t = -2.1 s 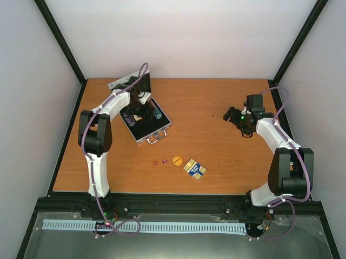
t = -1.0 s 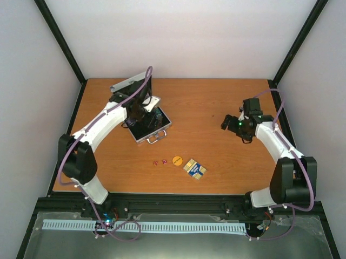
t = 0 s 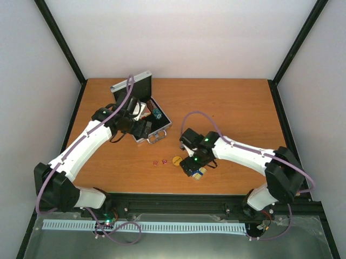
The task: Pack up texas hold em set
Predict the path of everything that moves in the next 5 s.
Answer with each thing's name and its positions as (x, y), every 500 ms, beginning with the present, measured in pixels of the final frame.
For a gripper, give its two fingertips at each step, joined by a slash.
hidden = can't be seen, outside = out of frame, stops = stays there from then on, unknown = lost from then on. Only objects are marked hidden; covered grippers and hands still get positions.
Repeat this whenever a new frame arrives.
blue and yellow card box: (195, 169) (195, 169) (194, 169) (179, 154) (159, 133) (141, 114) (141, 116) (147, 123) stops
robot's left gripper: (131, 125)/(150, 131) (129, 124)/(149, 130) (127, 123)/(147, 130) (123, 123)/(143, 130) (103, 108)/(128, 113) (82, 114)/(110, 117) (77, 116)/(106, 119) (79, 116)/(107, 119) (79, 117)/(107, 120) stops
robot's right gripper: (185, 171)/(202, 161) (187, 176)/(202, 163) (188, 175)/(199, 165) (182, 165)/(193, 158) (151, 119)/(164, 122) (134, 105)/(145, 111) (136, 107)/(146, 115) (143, 117)/(152, 125) (142, 119)/(151, 127) (140, 116)/(151, 127) (137, 114)/(153, 124)

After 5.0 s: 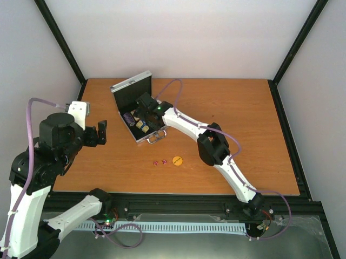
robot's left gripper: (79, 119)/(107, 122) (80, 118)/(108, 121) (83, 117)/(110, 121) (87, 115)/(114, 119) (89, 115)/(116, 119) (90, 115)/(117, 119) (95, 113)/(121, 118) stops
robot's right gripper: (137, 114)/(153, 125) (125, 108)/(142, 114) (123, 113)/(140, 117) (129, 112)/(145, 116) (134, 116)/(151, 119) (137, 119)/(155, 118) (159, 159)/(173, 150) (161, 163)/(172, 156) (161, 164)/(169, 160) (162, 164)/(168, 160) (162, 159)/(165, 158)

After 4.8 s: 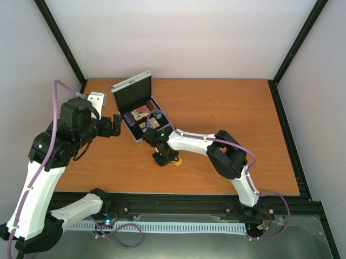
robot's right gripper: (164, 163)/(167, 161) (146, 131)/(149, 130) (140, 123)/(143, 122) (137, 117)/(140, 116) (140, 117)/(143, 117) (141, 120)/(146, 119) (139, 121)/(148, 119) (143, 128)/(153, 123) (154, 167)/(164, 160) (151, 164)/(159, 159) (151, 167)/(159, 162)

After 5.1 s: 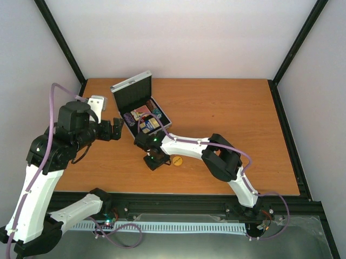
robot's left gripper: (98, 117)/(123, 121) (98, 118)/(123, 122) (96, 119)/(121, 122) (95, 119)/(120, 122) (95, 121)/(120, 124) (96, 121)/(121, 125) (99, 122)/(124, 125) (101, 122)/(125, 125) (102, 122)/(126, 125) (105, 121)/(129, 125) (105, 122)/(128, 125)
robot's right gripper: (152, 167)/(159, 163) (155, 166)/(158, 164) (149, 156)/(152, 154) (144, 127)/(147, 126) (142, 119)/(145, 118) (143, 120)/(145, 119) (145, 118)/(148, 117) (143, 119)/(150, 117) (141, 117)/(152, 114) (159, 133)/(177, 128) (171, 163)/(189, 155)

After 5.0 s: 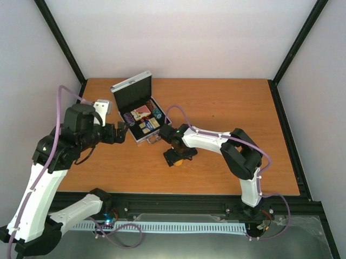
orange blind button: (177, 161) (177, 161) (177, 161) (176, 161) (172, 155) (159, 140) hidden hidden (149, 122) stops
robot's right gripper: (171, 163)/(189, 155) (171, 164)/(187, 157) (171, 164)/(182, 159) (172, 164)/(180, 160) (170, 160)/(178, 156) (154, 140)/(163, 137) (147, 129)/(155, 126) (144, 121)/(152, 120) (141, 123)/(157, 120) (152, 128)/(170, 123) (170, 162)/(186, 154)

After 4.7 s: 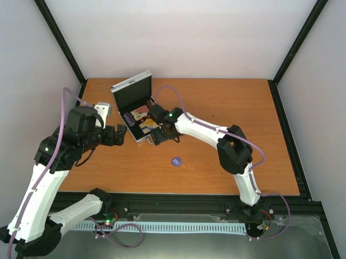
blue blind button: (176, 161) (176, 161) (176, 161) (176, 161) (176, 161) (175, 161) hidden hidden hidden (144, 125) (144, 125)
robot's left gripper: (102, 125)/(126, 128) (104, 126)/(127, 129) (103, 127)/(127, 130) (103, 127)/(127, 130) (103, 127)/(126, 130) (103, 127)/(126, 130) (102, 127)/(126, 130) (101, 129)/(125, 132) (101, 130)/(125, 133) (103, 122)/(127, 125) (118, 79)/(142, 80)
robot's right gripper: (157, 140)/(175, 133) (170, 163)/(186, 155) (170, 164)/(185, 157) (170, 165)/(183, 159) (171, 165)/(180, 161) (170, 163)/(179, 159) (153, 144)/(162, 141) (145, 127)/(154, 125) (138, 126)/(152, 123) (139, 123)/(157, 119) (157, 119)/(175, 115)

